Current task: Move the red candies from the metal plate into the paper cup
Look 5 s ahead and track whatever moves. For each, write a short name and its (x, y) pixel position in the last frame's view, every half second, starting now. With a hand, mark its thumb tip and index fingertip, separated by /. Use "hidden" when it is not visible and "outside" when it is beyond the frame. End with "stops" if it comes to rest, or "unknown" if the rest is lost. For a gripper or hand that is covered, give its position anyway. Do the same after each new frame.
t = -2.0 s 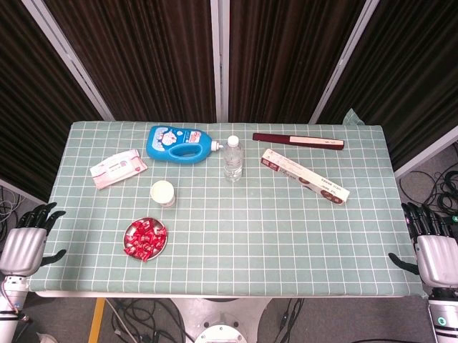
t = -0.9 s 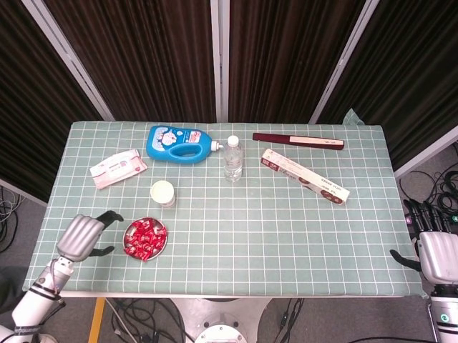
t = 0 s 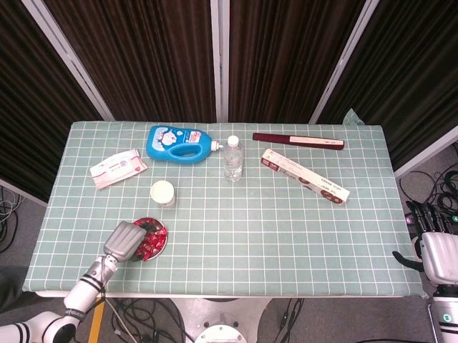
red wrapped candy: (145, 247) (146, 244) (147, 242) (152, 220) (161, 196) (165, 194) stops
left robot hand: (140, 257)/(155, 229) (143, 252)/(152, 234) (143, 249)/(152, 234) (149, 227)/(156, 215) (160, 202)/(164, 192) (165, 195)/(172, 185) (155, 201)/(163, 183) (138, 236)/(149, 213) (135, 249)/(148, 225) (134, 252)/(148, 227) (135, 250)/(148, 231)

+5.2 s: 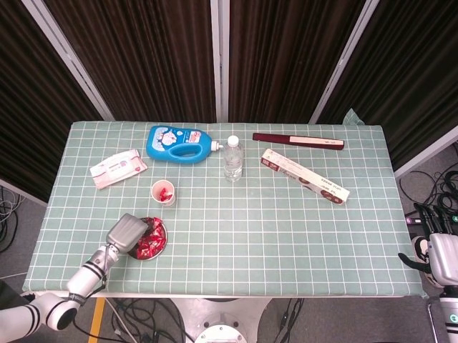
red wrapped candy: (143, 239) (144, 235) (148, 219) (157, 196) (162, 192) stops
left robot hand: (136, 249)/(148, 233) (142, 242)/(149, 231) (147, 225)/(154, 215) (155, 201)/(160, 191) (159, 194)/(165, 185) (162, 191)/(169, 181) (147, 207)/(155, 193) (134, 239)/(143, 222) (135, 247)/(145, 228) (135, 244)/(144, 229) (141, 235)/(147, 225)

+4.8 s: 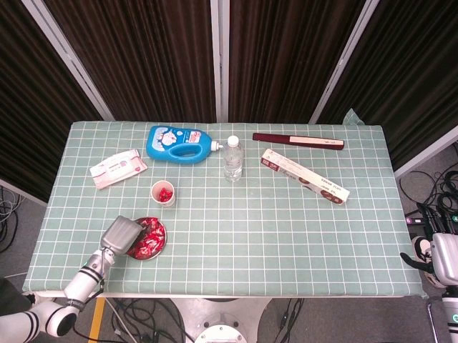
red wrapped candy: (139, 235) hidden (165, 197) stops
red wrapped candy: (130, 250) (130, 250) (130, 250) (130, 250) (130, 250) (130, 250) (130, 250) (131, 249) (132, 246) (133, 244) (137, 238)
left robot hand: (137, 242)/(145, 231) (147, 226)/(151, 216) (167, 202)/(172, 191) (167, 199)/(172, 189) (166, 198)/(172, 187) (158, 196)/(164, 184) (133, 220)/(139, 206) (131, 254)/(138, 237) (130, 255)/(136, 238) (130, 251)/(136, 236) (133, 244)/(138, 232)

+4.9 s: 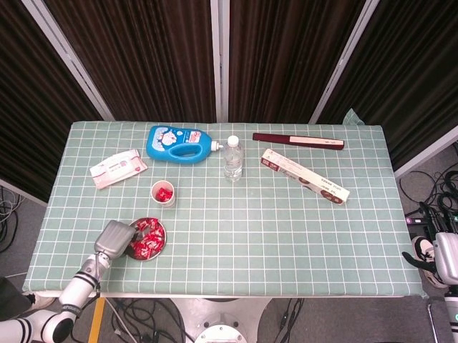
red wrapped candy: (135, 244) (144, 214) (157, 199) (164, 193) stops
red wrapped candy: (143, 252) (143, 252) (143, 252) (143, 252) (143, 252) (143, 252) (144, 249) (143, 243) (153, 212) (160, 195) (162, 193)
left robot hand: (132, 250)/(137, 238) (140, 219)/(144, 209) (153, 204)/(157, 193) (156, 205)/(163, 187) (148, 236)/(155, 222) (145, 256)/(154, 241) (141, 255)/(149, 240) (139, 248)/(147, 234) (149, 217)/(154, 207) (156, 200)/(161, 189) (141, 211)/(147, 196)

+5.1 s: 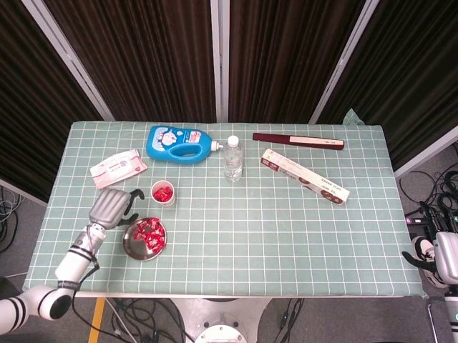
red wrapped candy: (145, 237) (145, 237) (145, 237) (142, 239) (148, 208) (157, 196) (162, 190) stops
left robot hand: (137, 214)/(143, 199) (137, 247)/(147, 229) (137, 245)/(147, 229) (137, 244)/(143, 233) (147, 213)/(150, 203) (154, 204)/(160, 190) (150, 210)/(157, 193) (149, 230)/(157, 214) (149, 242)/(157, 224) (148, 242)/(156, 225) (147, 240)/(154, 226)

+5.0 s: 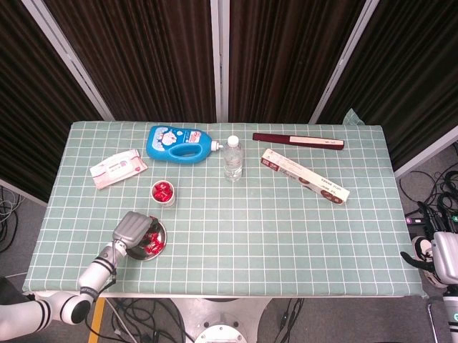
red wrapped candy: (150, 234) (149, 224) (157, 191) (162, 191) stops
red wrapped candy: (152, 220) (155, 217) (157, 212) (157, 212) (157, 212) (157, 212) (157, 212) (166, 219) (171, 230) stops
left robot hand: (147, 240)/(154, 226) (145, 228)/(151, 219) (153, 196)/(157, 186) (155, 201)/(162, 179) (138, 222)/(147, 202) (139, 229)/(152, 212) (145, 223)/(155, 211) (151, 229)/(163, 217) (160, 237)/(171, 226) (167, 242)/(179, 224) (170, 237)/(178, 224)

